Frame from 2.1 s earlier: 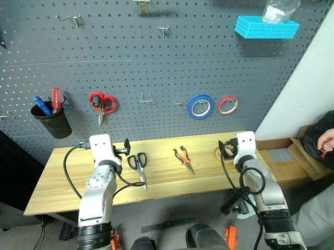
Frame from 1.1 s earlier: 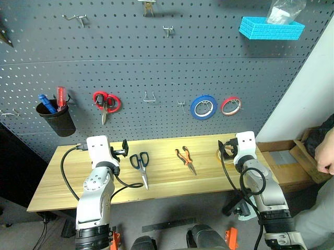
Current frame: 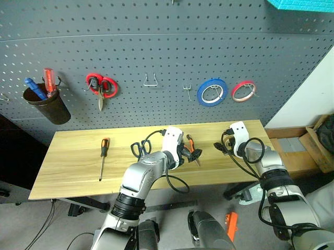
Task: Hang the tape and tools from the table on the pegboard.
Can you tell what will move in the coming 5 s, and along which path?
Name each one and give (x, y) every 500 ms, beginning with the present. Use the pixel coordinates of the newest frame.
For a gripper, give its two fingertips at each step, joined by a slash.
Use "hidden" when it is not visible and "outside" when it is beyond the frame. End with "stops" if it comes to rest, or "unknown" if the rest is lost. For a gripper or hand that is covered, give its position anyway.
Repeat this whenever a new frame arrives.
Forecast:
yellow tape roll: (232, 146) (236, 142) (236, 141) (235, 141) (227, 134) (215, 126) (194, 110) (197, 113) (189, 108) stops
orange and black pliers: (190, 149) (193, 145) (193, 143) (193, 143) (192, 147) (192, 151) (191, 154) (191, 155) (191, 155) (191, 155) (191, 152)
blue-handled scissors: (143, 155) (143, 150) (143, 148) (143, 148) (144, 152) (145, 156) stops
orange and black screwdriver: (103, 156) (102, 150) (101, 149) (101, 149) hidden hidden hidden hidden (108, 160) stops
left gripper: (183, 145)/(202, 151) (194, 147)/(216, 155) (192, 145)/(214, 153) (191, 144)/(213, 152) (168, 137)/(186, 142) (147, 129)/(163, 131) (137, 116)/(157, 116) (139, 117)/(159, 118) (140, 118)/(161, 119) (143, 124)/(163, 126) (144, 147)/(163, 146)
right gripper: (214, 144)/(231, 137) (219, 138)/(236, 133) (220, 139)/(236, 134) (223, 143)/(235, 139) (213, 141)/(222, 137) (202, 137)/(207, 133) (182, 121)/(186, 117) (185, 123)/(190, 119) (184, 126)/(200, 119) (185, 138)/(204, 131) (190, 145)/(208, 135)

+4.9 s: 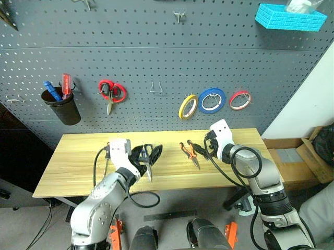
yellow tape roll: (188, 107) (192, 99) (196, 93) (198, 91) (198, 91) (198, 91) (199, 91) hidden (200, 98) (204, 96) (207, 93)
orange and black pliers: (190, 154) (193, 147) (196, 144) (197, 143) (197, 143) (197, 142) (193, 138) (160, 106) (152, 69) (160, 55) (166, 43)
blue-handled scissors: (146, 159) (146, 152) (147, 148) (148, 146) (148, 146) (148, 146) (148, 146) (149, 151) (151, 151) (153, 149) (155, 146)
orange and black screwdriver: (107, 160) (107, 152) (107, 147) (108, 145) (108, 145) (108, 145) (108, 145) hidden hidden hidden hidden
left gripper: (144, 145)/(162, 145) (147, 154)/(165, 153) (150, 158)/(169, 156) (156, 156)/(175, 157) (155, 155)/(174, 157) (155, 155)/(174, 157) (144, 148)/(165, 151) (116, 122)/(144, 123) (118, 101)/(147, 104) (124, 103)/(152, 106) (126, 105)/(154, 109)
right gripper: (190, 143)/(209, 134) (188, 151)/(204, 140) (186, 151)/(200, 141) (186, 148)/(200, 141) (187, 147)/(199, 141) (194, 146)/(200, 143) (189, 142)/(195, 139) (158, 111)/(163, 108) (147, 77)/(154, 74) (155, 64)/(162, 61) (160, 53)/(168, 51)

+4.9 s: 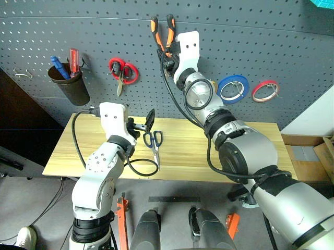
yellow tape roll: (207, 93) (208, 93) (210, 92) (210, 92) (211, 92) (212, 92) (210, 93) (204, 92) (201, 90) stops
orange and black pliers: (165, 45) (170, 36) (175, 27) (176, 45) (171, 58) (170, 60) (169, 60) (163, 60) (159, 57) (157, 55) (157, 55)
orange and black screwdriver: hidden hidden hidden hidden hidden hidden (116, 141) (113, 141) (111, 141) stops
left gripper: (126, 105)/(154, 109) (124, 106)/(152, 109) (122, 107)/(150, 110) (122, 108)/(149, 112) (120, 108)/(148, 112) (122, 108)/(149, 111) (130, 125)/(154, 125) (141, 147)/(163, 145) (145, 148)/(166, 147) (143, 149)/(164, 148) (144, 150)/(164, 149)
right gripper: (159, 54)/(167, 52) (164, 47)/(172, 45) (169, 39)/(177, 37) (171, 55)/(179, 53) (164, 67)/(178, 64) (170, 80)/(191, 73) (176, 119)/(192, 104) (184, 155)/(191, 133) (185, 164)/(189, 139) (187, 160)/(190, 137) (186, 156)/(191, 134)

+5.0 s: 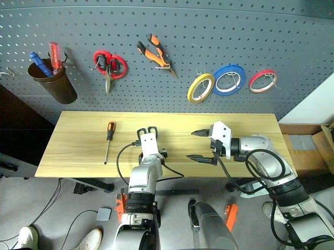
yellow tape roll: (201, 87) (197, 88) (196, 88) (195, 88) (195, 88) (194, 88) (194, 93) (195, 98) (195, 104) (193, 107) (193, 108)
orange and black pliers: (157, 55) (152, 55) (151, 55) (151, 55) (150, 55) (149, 55) (152, 62) (155, 69) (157, 77) (157, 81) (158, 82)
blue-handled scissors: (149, 143) (147, 144) (145, 144) (145, 144) (145, 144) (144, 144) (131, 132) (118, 119) (104, 107) (106, 102) (111, 103)
left gripper: (144, 150)/(164, 149) (145, 151)/(153, 151) (143, 150)/(148, 150) (143, 150)/(148, 150) (144, 150)/(148, 150) (144, 151)/(148, 151) (129, 140)/(133, 140) (115, 130)/(119, 130) (101, 119)/(105, 119) (104, 114)/(108, 114) (110, 114)/(115, 114)
right gripper: (186, 156)/(191, 134) (185, 151)/(192, 130) (183, 148)/(190, 128) (183, 146)/(191, 126) (183, 144)/(192, 124) (183, 142)/(192, 123) (176, 133)/(186, 115) (169, 125)/(180, 108) (163, 115)/(177, 98) (159, 112)/(174, 95) (157, 111)/(173, 93)

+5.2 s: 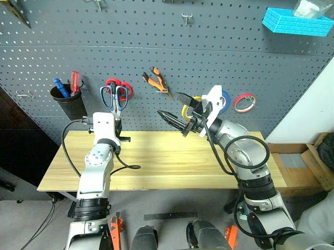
yellow tape roll: (193, 108) (192, 108) (192, 108) (194, 105) (196, 94) (197, 85) (198, 79) stops
orange and black pliers: (158, 82) (157, 82) (157, 82) (157, 78) (154, 63) (150, 49) (147, 40) (146, 38) stops
blue-handled scissors: (115, 106) (116, 102) (118, 99) (116, 94) (111, 81) (102, 70) (94, 63) (93, 62) (94, 62) (94, 62) (91, 61)
orange and black screwdriver: hidden hidden hidden (111, 153) (107, 145) (103, 139) (99, 135) (97, 135) stops
left gripper: (114, 116)/(118, 116) (109, 117)/(121, 116) (104, 119)/(126, 118) (86, 144)/(110, 143) (80, 145)/(103, 144) (81, 137)/(102, 136) (83, 132)/(102, 131) (87, 128)/(101, 127) (88, 128)/(99, 127) (86, 129)/(101, 128) (86, 131)/(101, 130)
right gripper: (157, 110)/(173, 93) (157, 110)/(172, 93) (156, 110)/(172, 93) (149, 131)/(164, 112) (144, 142)/(159, 123) (142, 143)/(158, 125) (140, 143)/(155, 125) (140, 142)/(156, 123) (140, 139)/(155, 120) stops

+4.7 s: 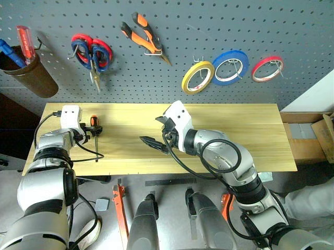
yellow tape roll: (198, 78) (198, 78) (197, 78) (197, 84) (196, 90) (200, 99) (202, 102) (205, 100) (202, 91) (205, 88) (205, 87)
orange and black pliers: (146, 38) (146, 38) (146, 38) (150, 47) (155, 56) (163, 69) (167, 73) (168, 70) (161, 58) (162, 53) (161, 53)
blue-handled scissors: (93, 62) (90, 61) (92, 61) (101, 68) (109, 74) (121, 82) (126, 85) (127, 84) (117, 75) (116, 71) (112, 69)
orange and black screwdriver: (95, 135) (95, 135) (94, 135) (91, 118) (87, 100) (46, 43) (33, 22) (47, 24) (61, 40) (49, 41) (43, 53)
left gripper: (85, 130)/(102, 129) (86, 131)/(101, 131) (91, 132)/(97, 131) (88, 115)/(94, 115) (86, 99)/(91, 99) (43, 43)/(49, 42) (30, 21)/(36, 20) (43, 21)/(50, 20) (58, 41)/(65, 40) (47, 42)/(54, 41) (41, 54)/(48, 53)
right gripper: (139, 137)/(155, 119) (139, 137)/(155, 119) (139, 137)/(155, 119) (139, 123)/(155, 108) (139, 109)/(156, 97) (132, 89)/(151, 79) (128, 84)/(149, 74) (128, 102)/(149, 86) (134, 99)/(156, 86) (132, 95)/(154, 82) (131, 94)/(153, 81)

